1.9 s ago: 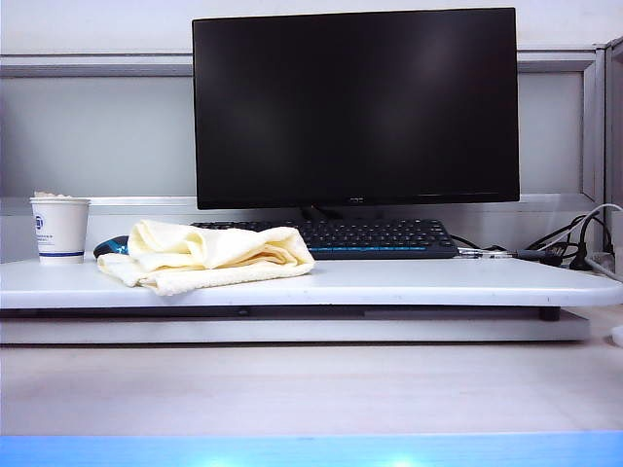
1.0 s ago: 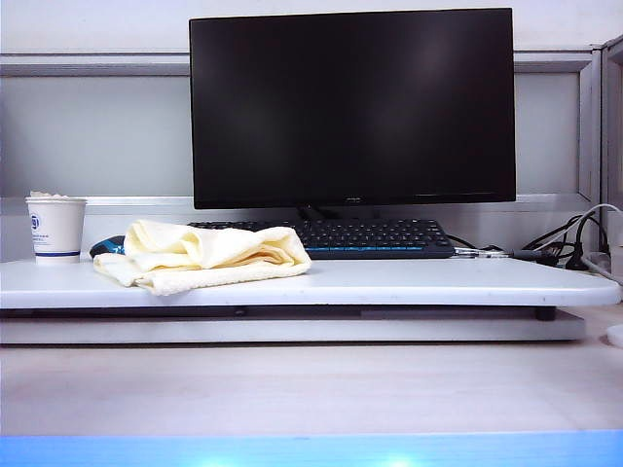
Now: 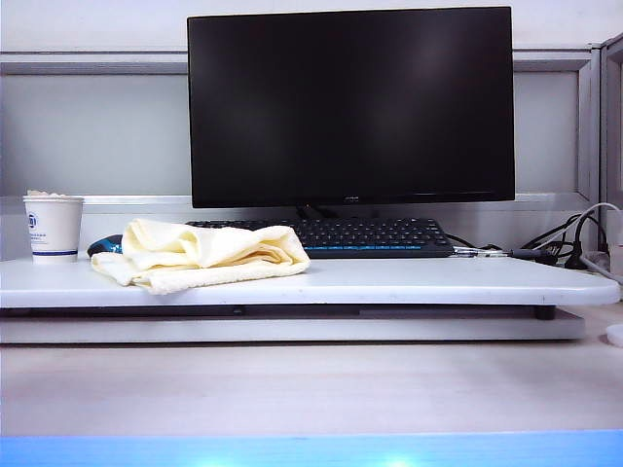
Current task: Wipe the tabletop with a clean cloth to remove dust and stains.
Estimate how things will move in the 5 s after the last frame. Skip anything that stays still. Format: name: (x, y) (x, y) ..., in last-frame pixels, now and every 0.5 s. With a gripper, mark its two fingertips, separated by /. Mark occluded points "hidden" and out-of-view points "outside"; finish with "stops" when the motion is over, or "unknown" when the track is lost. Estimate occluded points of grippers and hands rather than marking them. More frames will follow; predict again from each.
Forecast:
pale yellow cloth: (202, 257) (202, 257) (202, 257) (202, 257) (202, 257) (196, 257) (189, 257) (196, 257) (227, 258) (323, 258) (451, 254)
robot's right gripper: outside (509, 52)/(551, 93) (383, 11)/(427, 77) (342, 58)/(384, 124) (260, 126)/(304, 182) (223, 196)/(272, 242) (234, 256)/(251, 266) (256, 269)/(261, 271) (278, 281)/(283, 283) (388, 282)/(392, 285) (527, 281)/(532, 284)

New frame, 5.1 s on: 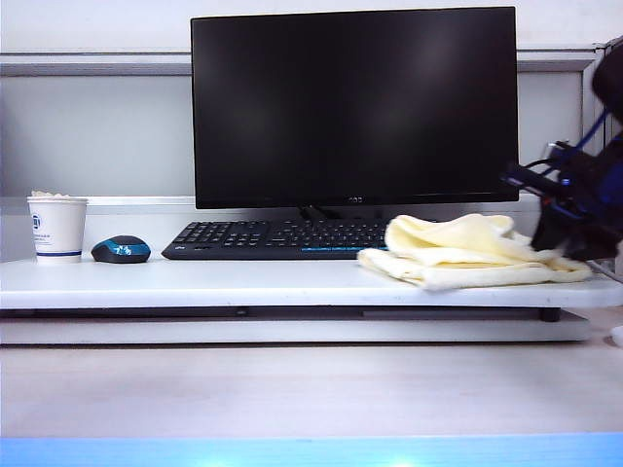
pale yellow cloth: (471, 254) (451, 254) (328, 253) (168, 258) (83, 260) (87, 259) (136, 257) (170, 257) (286, 255) (417, 256) (465, 256)
robot's right gripper: (538, 281)/(544, 283) (516, 277)/(522, 279) (379, 275)/(384, 276) (221, 274)/(226, 276) (137, 268)/(142, 270) (147, 268)/(152, 271) (204, 267)/(208, 270) (231, 267)/(236, 269) (343, 271)/(348, 273) (489, 272)/(495, 274) (541, 270)/(547, 271)

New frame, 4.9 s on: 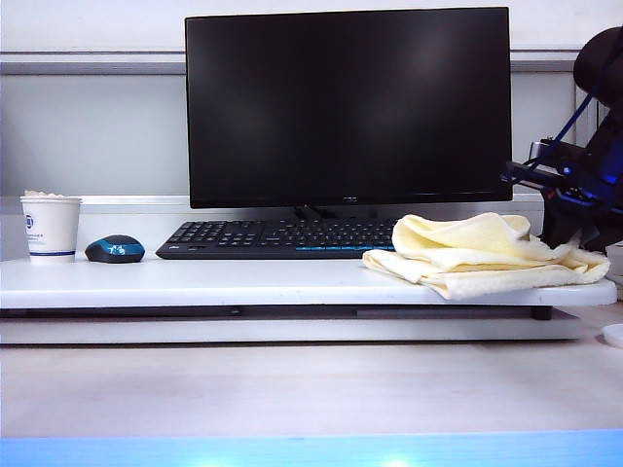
pale yellow cloth: (482, 256) (371, 257) (237, 259) (143, 260) (119, 261) stops
robot's right gripper: (542, 269)/(548, 271) (453, 267)/(459, 269) (294, 265)/(299, 267) (183, 262)/(188, 264) (160, 251)/(190, 266) (159, 198)/(212, 224) (284, 121)/(328, 139) (402, 53)/(440, 63) outside outside outside

